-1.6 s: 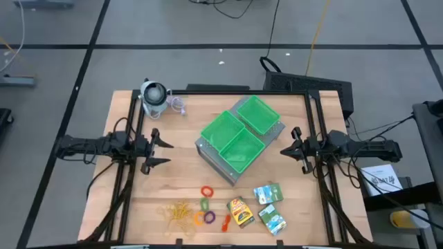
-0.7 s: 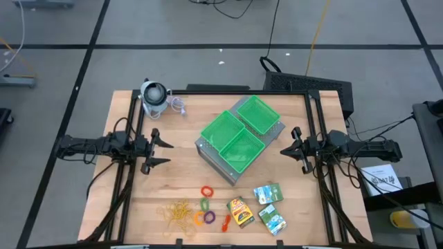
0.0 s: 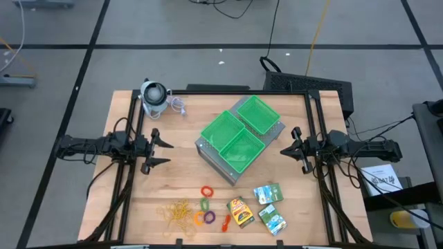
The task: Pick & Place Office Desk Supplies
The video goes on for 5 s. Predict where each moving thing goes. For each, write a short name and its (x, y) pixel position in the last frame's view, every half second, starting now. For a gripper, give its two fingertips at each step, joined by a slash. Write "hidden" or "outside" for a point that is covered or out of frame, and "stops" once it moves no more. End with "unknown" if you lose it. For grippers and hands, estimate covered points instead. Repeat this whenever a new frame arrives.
robot's right gripper: (280, 153)/(280, 153) (280, 153)/(280, 153) (280, 153)/(280, 153) (282, 151)/(282, 151) (287, 151)/(287, 151) (282, 161)/(282, 161) (286, 202)/(286, 202) (257, 208)/(255, 204) (264, 215)/(260, 201) (286, 233)/(286, 225) (289, 232)/(290, 225)

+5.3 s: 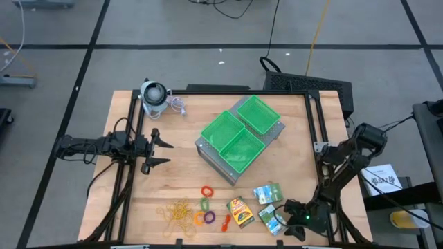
blue and green crayon box: (273, 219) (270, 219) (269, 221) (269, 225) (269, 230) (263, 229) (258, 209) (260, 159) (259, 120) (257, 105) (256, 112)
robot's right gripper: (285, 235)/(286, 228) (279, 232)/(279, 225) (279, 231)/(279, 226) (279, 230)/(279, 227) (278, 239)/(278, 239) (275, 239)/(275, 239) (273, 217)/(273, 217) (275, 168)/(275, 168) (271, 123)/(271, 123) (267, 109)/(267, 109) (265, 114)/(265, 114)

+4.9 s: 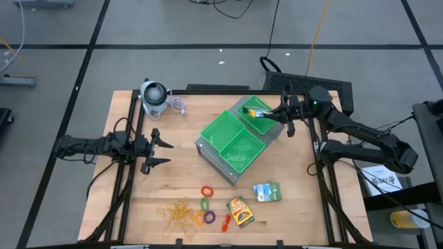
robot's right gripper: (265, 113)/(265, 113) (265, 114)/(265, 112) (263, 111)/(264, 104) (257, 109)/(259, 102) (253, 110)/(255, 103) (252, 115)/(253, 108) (258, 134)/(258, 126) (266, 171)/(263, 159) (285, 203)/(276, 191) (263, 200)/(260, 189) (278, 203)/(275, 194)

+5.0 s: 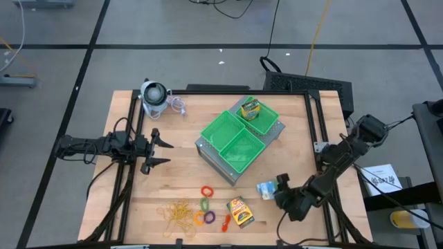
blue, green and yellow crayon box: (271, 190) (275, 181) (280, 173) (282, 171) (289, 172) stops
robot's right gripper: (278, 203)/(275, 194) (283, 184)/(282, 176) (271, 182)/(271, 176) (267, 177)/(268, 171) (283, 196)/(283, 190) (296, 217)/(296, 212) (265, 229)/(262, 224) (267, 231)/(264, 217) (282, 187)/(283, 178) (285, 187)/(286, 179) (285, 182)/(286, 176)

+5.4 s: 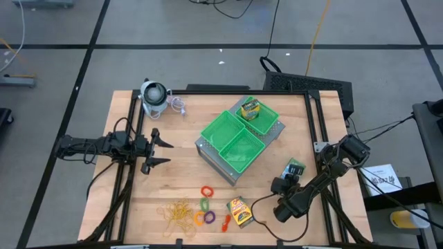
blue, green and yellow crayon box: (293, 172) (292, 174) (278, 173) (270, 165) (260, 152) (249, 139) (239, 127) (243, 119) (247, 112) (249, 107) (247, 105)
robot's right gripper: (286, 178)/(287, 176) (288, 176)/(288, 176) (281, 173)/(281, 173) (281, 163)/(281, 163) (283, 127)/(283, 127) (259, 123)/(259, 123) (250, 119)/(250, 119) (258, 109)/(258, 109) (262, 105)/(262, 105) (265, 110)/(265, 110) (259, 110)/(259, 110)

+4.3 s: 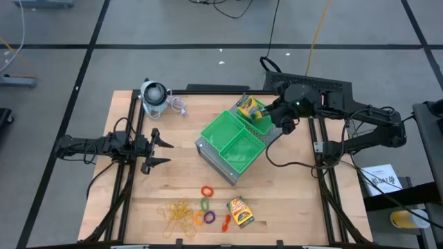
robot's right gripper: (265, 107)/(265, 107) (263, 111)/(263, 111) (254, 110)/(254, 110) (249, 109)/(249, 108) (247, 106)/(247, 105) (247, 105)/(247, 101) (252, 99)/(255, 93) (253, 145)/(252, 139) (256, 134)/(256, 128) (265, 126)/(264, 117) (261, 128)/(260, 121)

